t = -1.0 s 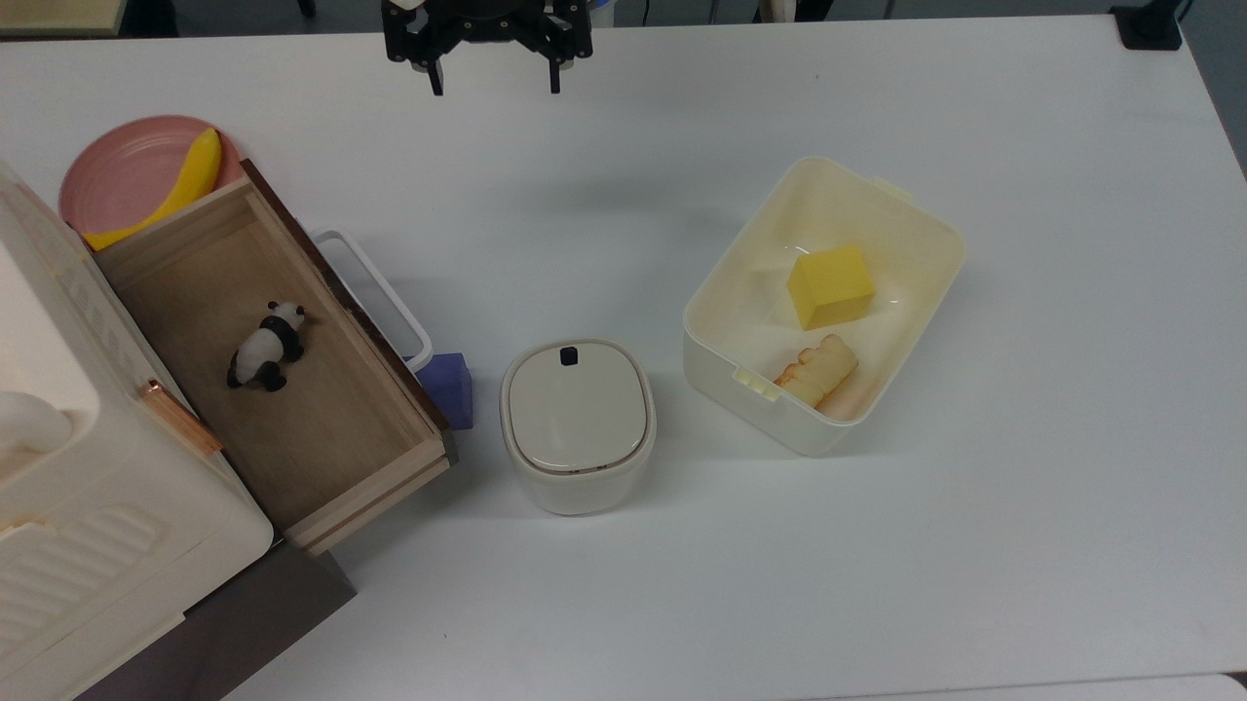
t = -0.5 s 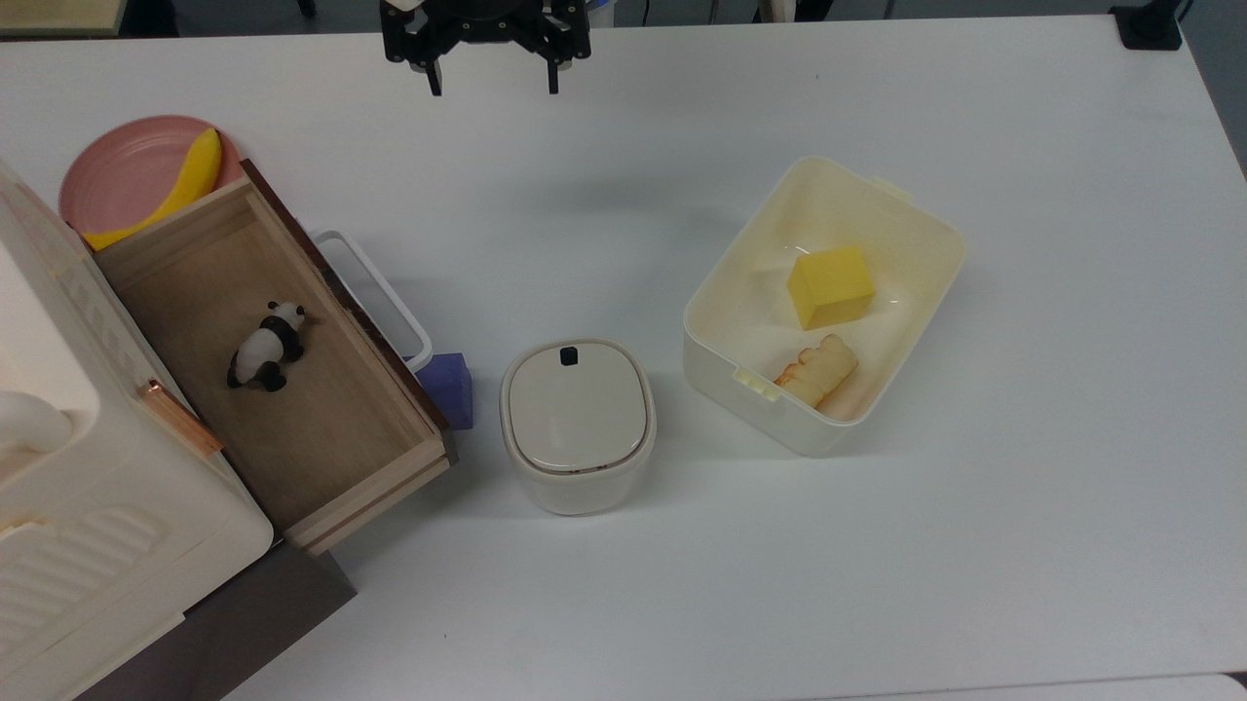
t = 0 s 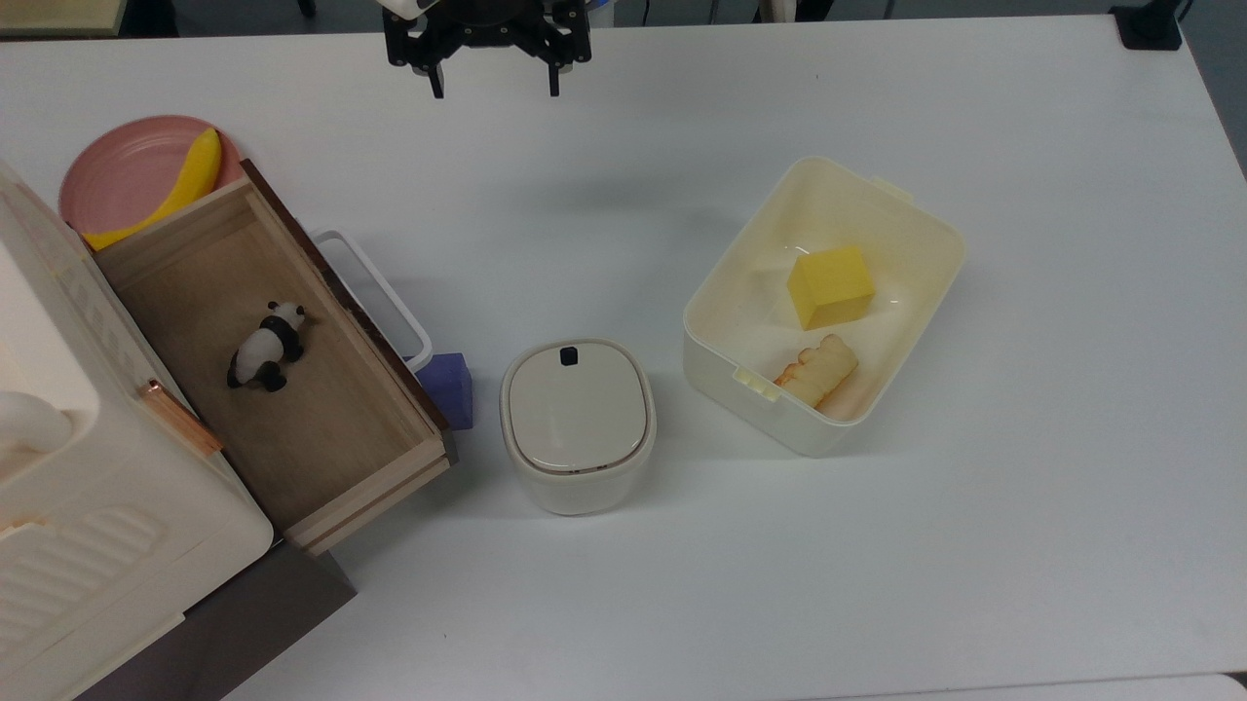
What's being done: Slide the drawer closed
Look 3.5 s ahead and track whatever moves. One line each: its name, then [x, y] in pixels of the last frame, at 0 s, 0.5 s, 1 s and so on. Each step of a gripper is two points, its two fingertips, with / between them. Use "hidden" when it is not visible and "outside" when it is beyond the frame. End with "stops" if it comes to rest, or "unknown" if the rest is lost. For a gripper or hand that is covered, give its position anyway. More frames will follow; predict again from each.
wooden drawer with white handle: [273, 354] [273, 354] [273, 354] [273, 354] [206, 391] [123, 438] [113, 444] [113, 444]
toy panda: [267, 347] [267, 347] [267, 347] [267, 347] [206, 380] hidden hidden hidden
gripper: [445, 90]/[551, 89] [460, 96]/[537, 96] [506, 138]/[511, 141] [442, 248]/[446, 252] [354, 331]/[357, 335] [239, 356]/[242, 363] [265, 356]/[272, 366] [419, 196]/[479, 213]

